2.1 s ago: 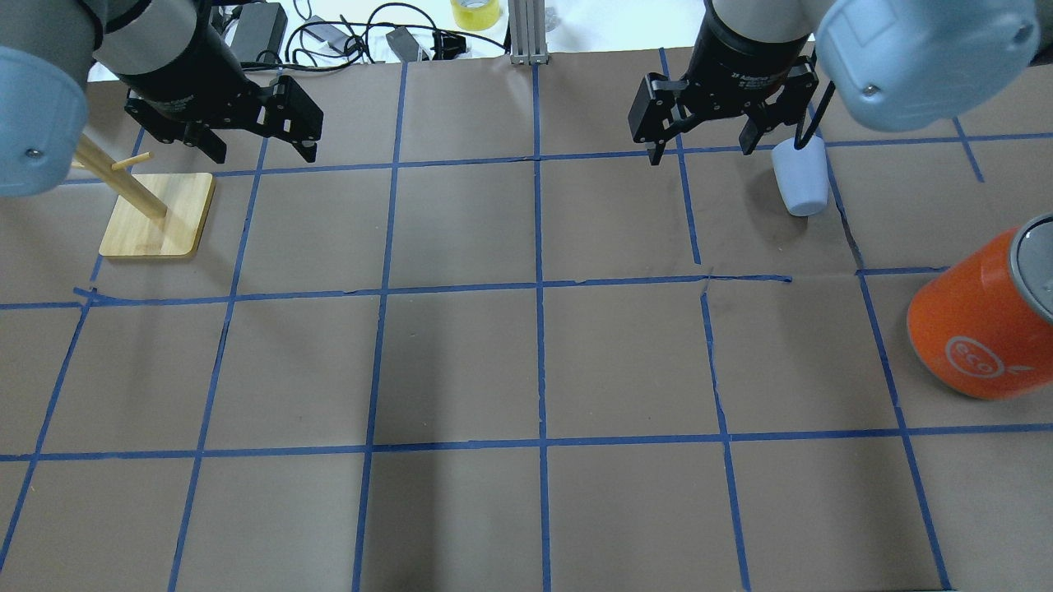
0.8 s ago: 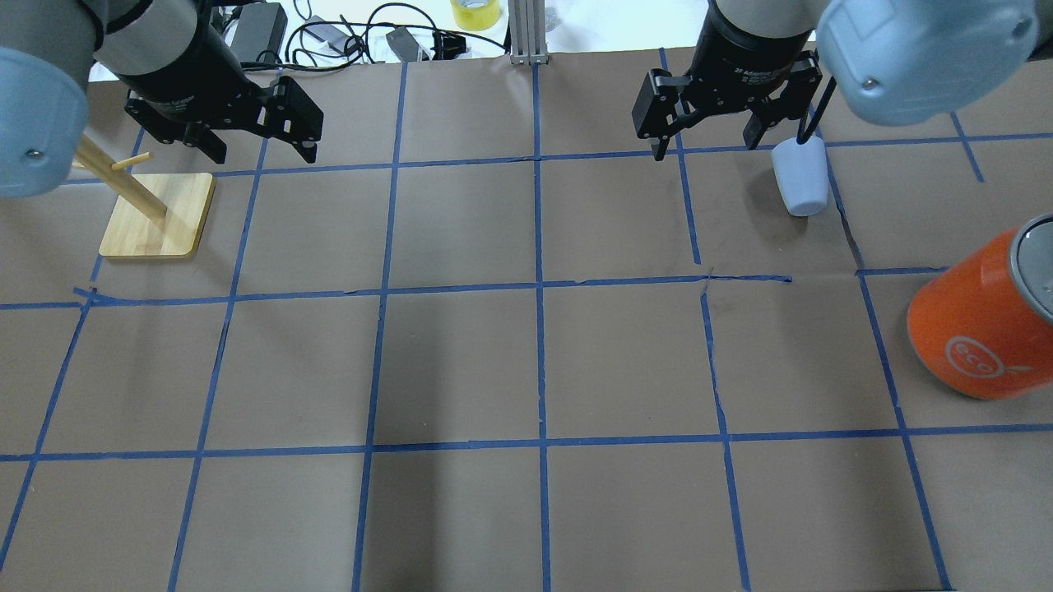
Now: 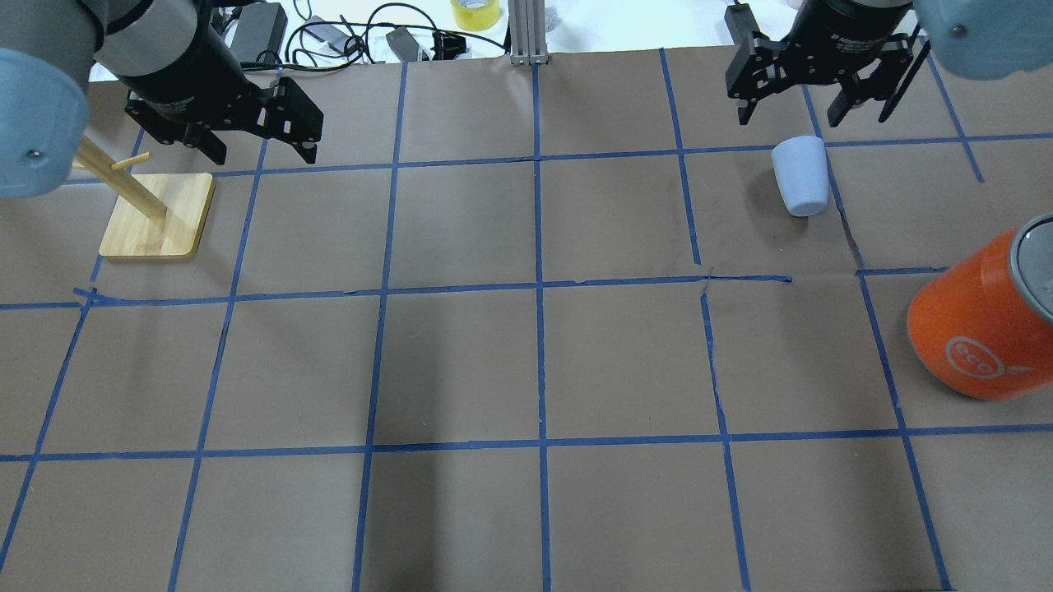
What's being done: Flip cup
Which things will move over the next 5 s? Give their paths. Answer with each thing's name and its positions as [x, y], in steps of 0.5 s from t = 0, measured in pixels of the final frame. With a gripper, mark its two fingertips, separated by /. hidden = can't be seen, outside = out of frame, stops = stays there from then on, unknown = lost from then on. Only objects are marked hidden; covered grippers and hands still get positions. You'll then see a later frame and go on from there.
pale blue cup: [801, 174] [801, 174] [801, 174] [800, 174] [786, 172] [677, 169] [563, 191] [527, 206] [510, 224] [500, 253] [498, 257]
robot's right gripper: [759, 113]/[838, 117] [767, 125]/[829, 130] [775, 150]/[830, 152] [772, 165]/[825, 167] [762, 160]/[808, 161] [650, 161]/[694, 148] [540, 197]/[573, 166] [502, 226]/[515, 183] [491, 256]/[489, 212] [489, 285]/[486, 242] [489, 279]/[486, 227]

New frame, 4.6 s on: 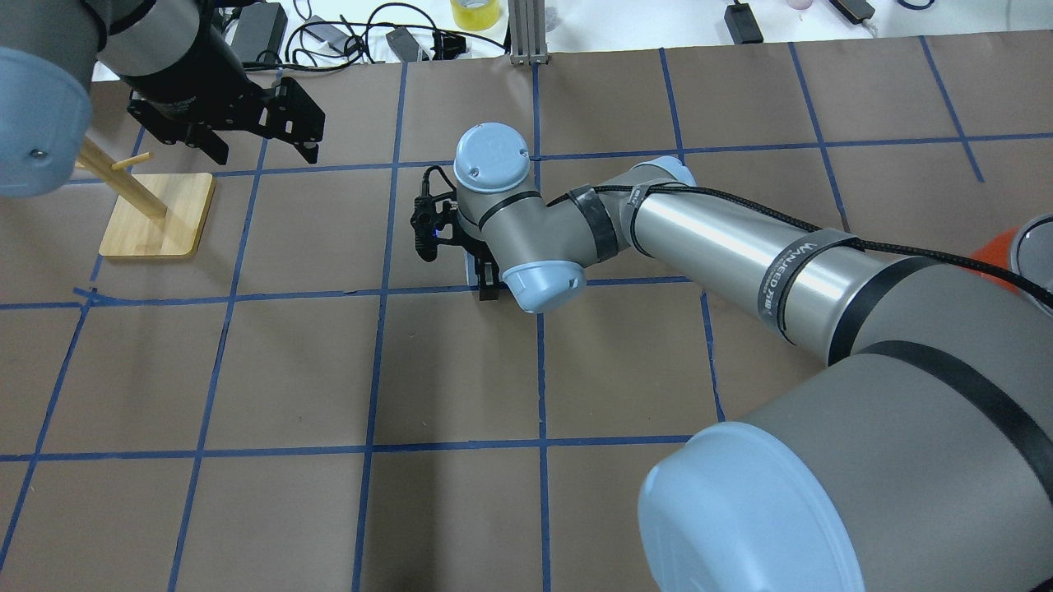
robot's left gripper: [230, 158]/[312, 155] [230, 158]/[312, 155] [231, 159]/[312, 156] [247, 165]/[324, 158] [293, 184]/[354, 164] [375, 209]/[419, 183] [442, 226]/[481, 196] [458, 239]/[497, 209] [469, 253]/[506, 221] [482, 243]/[509, 218] [495, 217]/[498, 214]
robot's right gripper: [489, 285]/[487, 241] [489, 277]/[487, 224] [527, 225]/[531, 166] [635, 190]/[657, 123] [688, 173]/[751, 123] [711, 170]/[799, 150] [720, 181]/[816, 175] stops

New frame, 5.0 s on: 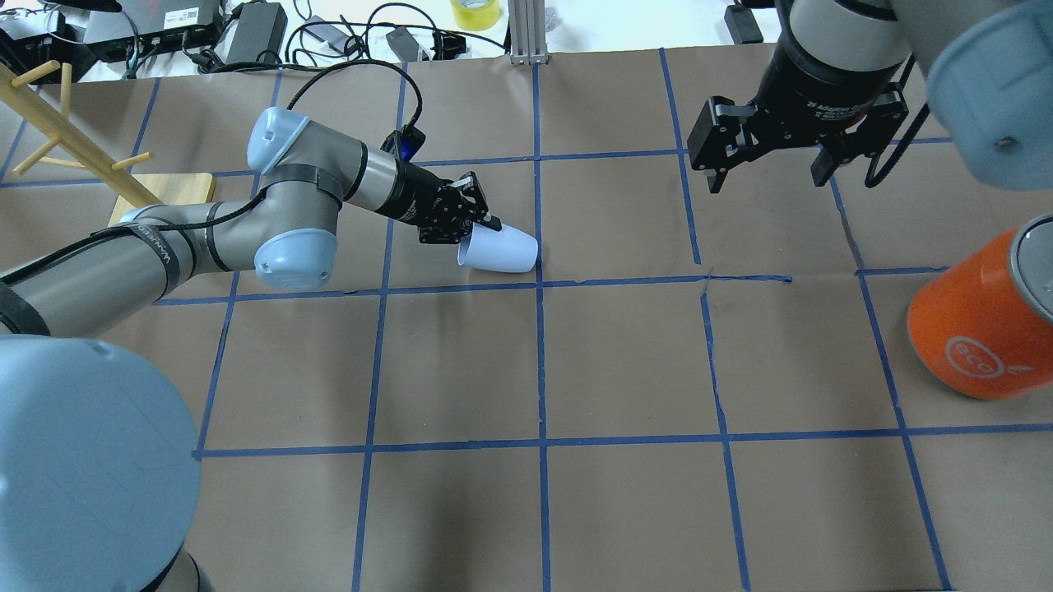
pale blue cup: [497, 248] [439, 217] [381, 186] [313, 167] [296, 171] [303, 181] stops
robot's left gripper: [495, 219]/[498, 216] [479, 182]/[481, 180] [409, 167]/[412, 166] [335, 157]/[339, 157] [319, 165]/[322, 165] [325, 176]/[328, 177] [314, 169]/[330, 172] [259, 139]/[321, 147] [235, 129]/[316, 135] [225, 140]/[313, 146] [218, 149]/[306, 153]

